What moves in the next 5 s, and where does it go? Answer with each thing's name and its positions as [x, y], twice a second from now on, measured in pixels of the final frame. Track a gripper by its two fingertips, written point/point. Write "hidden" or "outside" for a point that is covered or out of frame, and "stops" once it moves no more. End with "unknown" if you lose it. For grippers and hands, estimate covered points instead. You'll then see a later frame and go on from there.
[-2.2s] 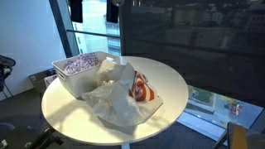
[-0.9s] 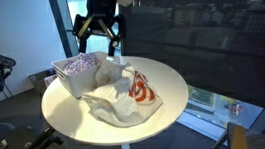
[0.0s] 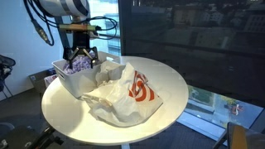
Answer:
purple checkered cloth: [82, 65] [82, 65] [82, 65] [82, 65] [82, 66] [81, 68] [79, 67] [77, 64] [73, 48] [70, 32] [80, 32]
gripper: [92, 69]/[73, 69] [82, 70]/[65, 73] [82, 63]/[69, 67] [86, 64]/[73, 67] [89, 71]/[77, 73] [86, 80]/[80, 81] [80, 73]/[78, 73] [74, 56]/[73, 56] [67, 28]/[65, 29] outside outside

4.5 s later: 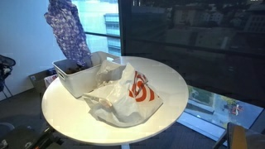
purple checkered cloth: [70, 31] [79, 32] [88, 33] [98, 35] [105, 51] [110, 66] [109, 79] [107, 90] [106, 96] [108, 98] [113, 98]
white plastic bag with red logo: [123, 95] [123, 95] [123, 95] [123, 95] [123, 96] [123, 98] [123, 100] [123, 103] [123, 105] [123, 106] [124, 108]
gripper: [63, 1]/[61, 1] outside outside outside [111, 30]/[109, 30] [115, 46]/[113, 46] [113, 66]/[111, 66] [112, 80]/[110, 80] [111, 89]/[109, 88] [108, 96]/[106, 95] [122, 97]/[120, 97]

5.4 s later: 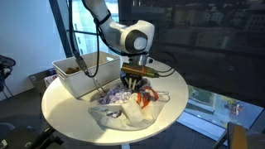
purple checkered cloth: [119, 96] [117, 97] [117, 97] [117, 97] [117, 97] [117, 97] [117, 97] [117, 97] [115, 96] [114, 96] [110, 90]
white plastic bag with red logo: [127, 107] [128, 106] [128, 106] [128, 106] [128, 106] [128, 106] [128, 106] [128, 106] [127, 106] [127, 106] [122, 102]
gripper: [131, 95]/[129, 95] [131, 91]/[120, 89] [124, 68]/[107, 65] [109, 72]/[92, 71] [110, 80]/[95, 77] [119, 84]/[105, 79] [121, 87]/[108, 82] [123, 86]/[113, 83] [123, 86]/[120, 85] [115, 81]/[115, 81] [111, 71]/[110, 71]

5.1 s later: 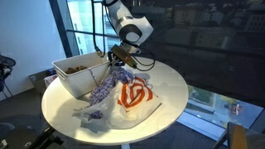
purple checkered cloth: [109, 88] [115, 75] [118, 73] [121, 66] [120, 62] [120, 67] [122, 73] stops
white plastic bag with red logo: [121, 101] [116, 89] [116, 87] [116, 81] [113, 75] [111, 76] [111, 82] stops
gripper: [110, 68]/[109, 68] [108, 51]/[108, 51] [115, 47]/[115, 47] [116, 40]/[116, 40] [114, 24]/[114, 24] [116, 29]/[115, 29] [121, 47]/[115, 46] [130, 49]/[115, 46] [134, 63]/[119, 58] [135, 71]/[122, 65] [133, 70]/[126, 68]

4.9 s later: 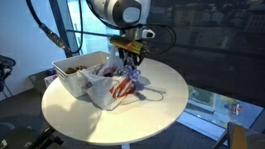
purple checkered cloth: [123, 75] [122, 75] [118, 74] [113, 74] [107, 76] stops
gripper: [134, 70]/[125, 67] [130, 69]/[129, 69] [125, 63]/[123, 62] [109, 63]/[108, 63] [103, 68]/[101, 67] [112, 69]/[105, 68] [102, 62]/[85, 60] [88, 67]/[70, 68] [85, 65]/[69, 67] [97, 68]/[83, 71] [105, 74]/[92, 76]

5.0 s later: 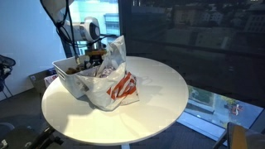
white plastic bin: [85, 74] [85, 74] [85, 74] [85, 74] [85, 74] [82, 74] [80, 75] stops
black bowl: hidden hidden hidden hidden [79, 72] [71, 62] [67, 51] [68, 51] [72, 61] [77, 71] [79, 74]
gripper: [105, 74]/[92, 76] [104, 79]/[92, 81] [101, 84]/[95, 84] [96, 80]/[94, 80] [92, 77]/[91, 77] [86, 65]/[84, 65] [82, 51]/[81, 51] [84, 42]/[82, 41] [92, 38]/[90, 38] [106, 50]/[104, 49] [103, 58]/[93, 54]

